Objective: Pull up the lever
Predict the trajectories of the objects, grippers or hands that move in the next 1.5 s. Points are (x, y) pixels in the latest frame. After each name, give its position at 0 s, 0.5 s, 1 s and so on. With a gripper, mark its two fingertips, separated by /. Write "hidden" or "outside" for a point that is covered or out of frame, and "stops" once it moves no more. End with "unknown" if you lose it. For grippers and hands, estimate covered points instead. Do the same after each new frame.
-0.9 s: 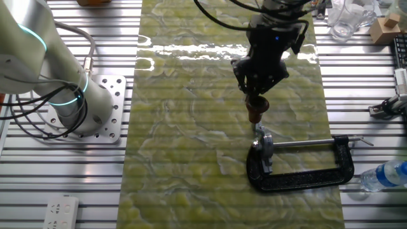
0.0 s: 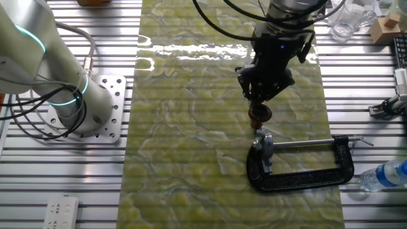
gripper: (254, 109)/(254, 109) (258, 98)/(258, 98) (260, 79)/(260, 79) (255, 64)/(255, 64)

